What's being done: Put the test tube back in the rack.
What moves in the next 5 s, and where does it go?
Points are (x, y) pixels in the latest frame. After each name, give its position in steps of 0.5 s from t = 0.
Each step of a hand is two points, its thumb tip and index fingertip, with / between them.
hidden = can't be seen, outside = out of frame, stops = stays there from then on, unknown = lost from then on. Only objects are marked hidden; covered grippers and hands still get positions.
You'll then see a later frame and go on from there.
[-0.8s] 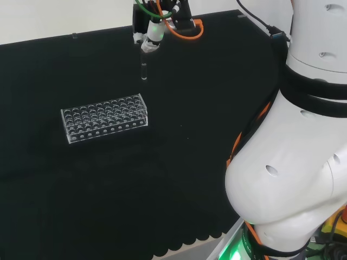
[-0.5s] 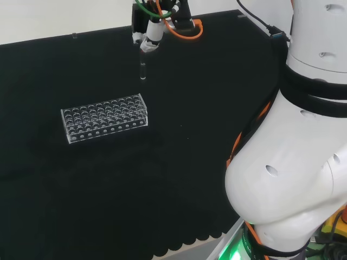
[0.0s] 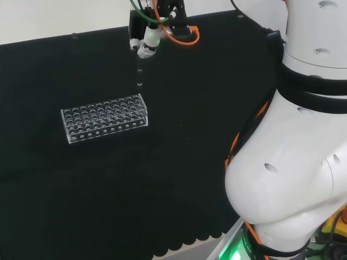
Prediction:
clear test tube: (139, 68) (136, 74) (133, 78) (136, 82) (136, 85) (136, 84) (137, 86) (137, 87) (138, 88) (138, 91) (138, 94)
black and white robot hand: (141, 56)/(134, 48) (138, 62)/(132, 54) (135, 65)/(128, 58) (137, 69)/(131, 63) (137, 73)/(131, 66) (137, 72)/(131, 66) (138, 73)/(132, 67) (138, 74)/(132, 68) (139, 76)/(133, 70) (138, 79)/(132, 73) (138, 81)/(132, 76)

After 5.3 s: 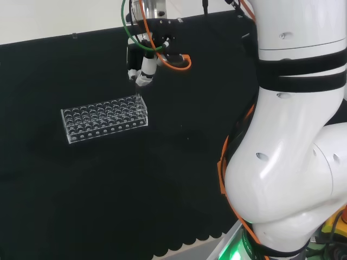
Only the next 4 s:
black and white robot hand: (139, 83)/(133, 78) (141, 87)/(136, 82) (139, 90)/(134, 85) (136, 93)/(130, 87) (133, 95)/(127, 89) (130, 94)/(122, 87) (127, 93)/(117, 84) (127, 88)/(114, 76) (126, 74)/(112, 59)

